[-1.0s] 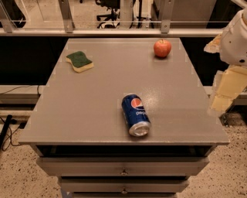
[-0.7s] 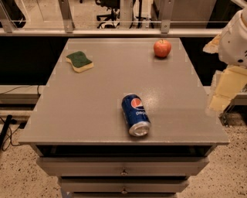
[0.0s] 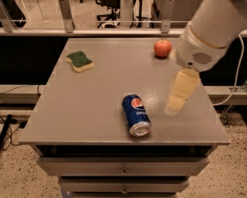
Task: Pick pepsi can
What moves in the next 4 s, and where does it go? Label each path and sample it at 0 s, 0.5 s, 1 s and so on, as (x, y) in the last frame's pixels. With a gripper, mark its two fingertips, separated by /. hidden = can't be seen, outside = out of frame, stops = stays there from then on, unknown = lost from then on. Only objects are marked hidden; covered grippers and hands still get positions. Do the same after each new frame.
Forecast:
blue pepsi can: (136, 115) (136, 115) (136, 115) (136, 115) (136, 115) (140, 113) (140, 102) (138, 87) (134, 68)
robot gripper: (171, 113)/(171, 55) (136, 111)/(150, 63) (119, 108)/(151, 70) (111, 108)/(158, 80) (110, 112)/(165, 95) (122, 116)/(158, 105) (125, 106)/(151, 98) (124, 88)/(144, 81) (121, 69)/(136, 63)

